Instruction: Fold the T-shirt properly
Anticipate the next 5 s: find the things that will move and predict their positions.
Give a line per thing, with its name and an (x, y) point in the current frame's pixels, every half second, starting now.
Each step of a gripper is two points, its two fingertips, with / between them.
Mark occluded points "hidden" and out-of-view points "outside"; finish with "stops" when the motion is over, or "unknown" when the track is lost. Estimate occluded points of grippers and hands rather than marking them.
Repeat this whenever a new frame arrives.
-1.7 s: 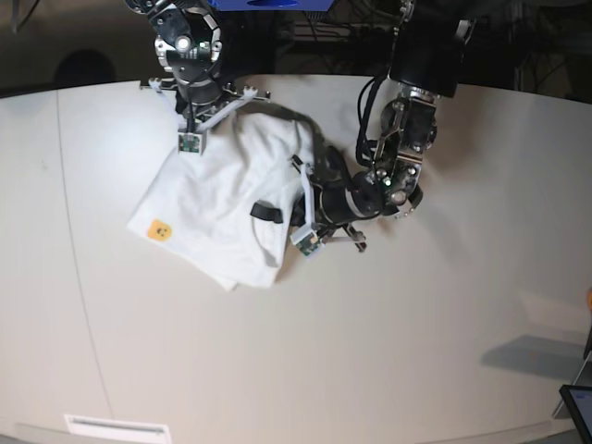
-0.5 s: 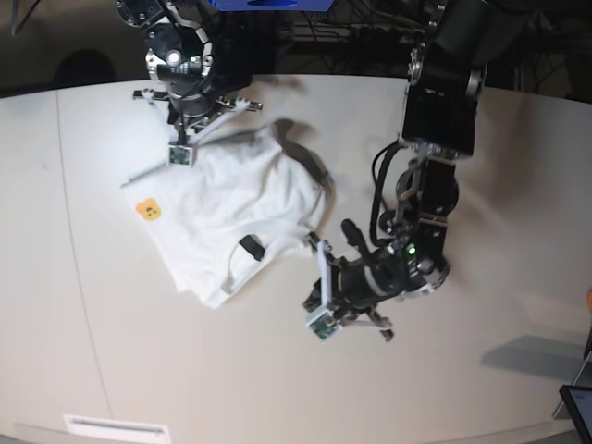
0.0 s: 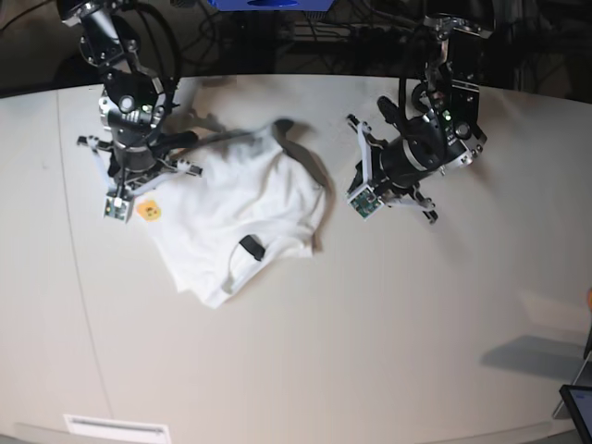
white T-shirt with bear patch: (231, 210) (231, 210) (231, 210) (228, 212) (221, 223) stops
robot's left gripper: (355, 188)/(355, 188) (350, 188)/(350, 188) (342, 188)/(342, 187) (304, 225)/(304, 225) (265, 259)/(265, 259) (319, 310)/(319, 309) (447, 234)/(447, 234) (530, 158)/(530, 158) (516, 147)/(516, 147) (510, 163)/(509, 163) (510, 163)/(510, 163)
robot's right gripper: (141, 187)/(140, 187) (137, 224)/(137, 224) (147, 216)/(146, 216) (152, 179)/(151, 179) (180, 169)/(179, 169) (154, 187)/(154, 186) (177, 210)/(177, 210) (252, 216)/(251, 216) (247, 202)/(247, 202) (237, 156)/(236, 156) (263, 216)/(263, 216)

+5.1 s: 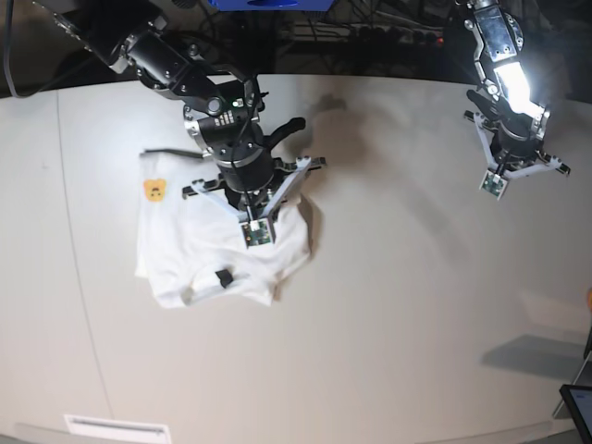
robot's left gripper: (510, 163)/(510, 163) (507, 152)/(506, 152) (506, 157)/(505, 157) (508, 157)/(508, 157) (492, 164)/(492, 164) (464, 200)/(440, 190) (441, 204)/(420, 200) (356, 219)/(336, 211) (338, 236)/(320, 229) (320, 252)/(303, 250) (305, 255)/(287, 253)
robot's right gripper: (269, 218)/(269, 218) (279, 154)/(279, 154) (277, 210)/(277, 210) (263, 180)/(263, 180) (281, 211)/(280, 211) (267, 199)/(266, 199) (246, 197)/(245, 197) (245, 197)/(245, 197) (242, 194)/(242, 194) stops

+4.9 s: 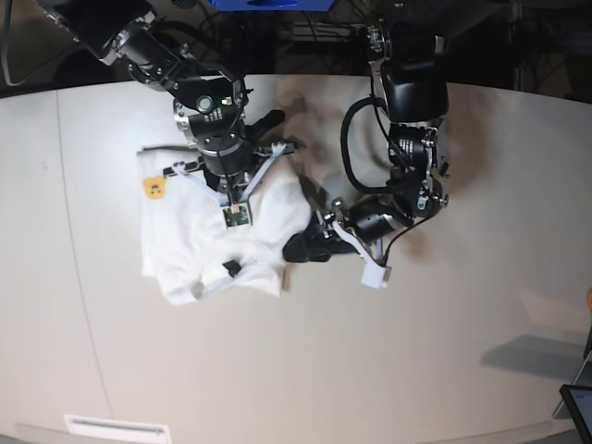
robot's left gripper: (306, 253)/(288, 251) (298, 258)/(297, 258) (300, 270)/(300, 270) (300, 311)/(299, 311) (325, 288)/(315, 293) (326, 257)/(316, 261) (332, 246)/(327, 259) (361, 255)/(346, 268) (344, 238)/(325, 253) (308, 238)/(288, 253) (304, 242)/(303, 243)

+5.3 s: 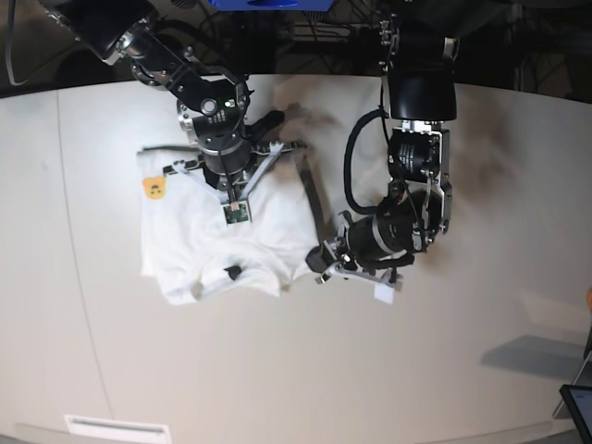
white T-shirt with bear patch: (225, 222) (228, 225) (230, 230) (230, 232) (230, 233) (230, 233) (232, 232) stops
robot's left gripper: (307, 260)/(305, 261) (308, 291)/(307, 292) (298, 303)/(297, 304) (299, 296)/(294, 298) (323, 353)/(292, 358) (305, 285)/(305, 285) (270, 212)/(270, 212) (284, 215)/(284, 215) (302, 218)/(302, 218) (342, 253)/(342, 253) (371, 224)/(371, 224)
robot's right gripper: (238, 192)/(238, 192) (238, 190)/(238, 190) (238, 188)/(238, 188) (238, 188)/(238, 188) (238, 186)/(238, 186) (247, 201)/(247, 201) (193, 244)/(192, 244) (171, 213)/(171, 213) (169, 215)/(169, 216) (162, 224)/(162, 224) (128, 227)/(128, 227)

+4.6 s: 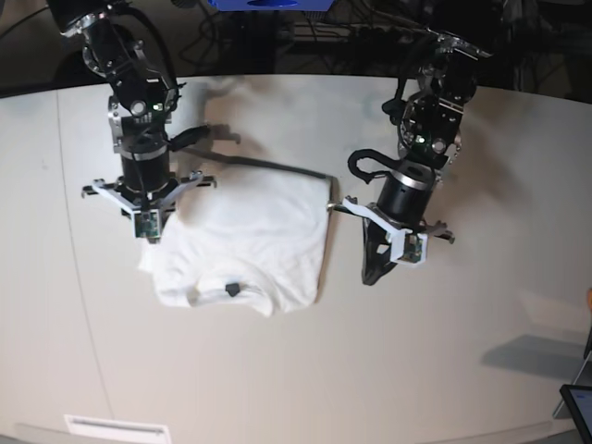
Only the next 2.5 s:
robot's left gripper: (361, 272)/(361, 272) (355, 193)/(355, 193) (351, 118)/(351, 118) (334, 44)/(334, 44) (341, 3)/(341, 3) (324, 12)/(324, 12)
robot's right gripper: (154, 239)/(154, 239) (137, 219)/(136, 219) (134, 148)/(133, 148) (115, 91)/(115, 91) (119, 30)/(119, 30) (169, 20)/(169, 20)

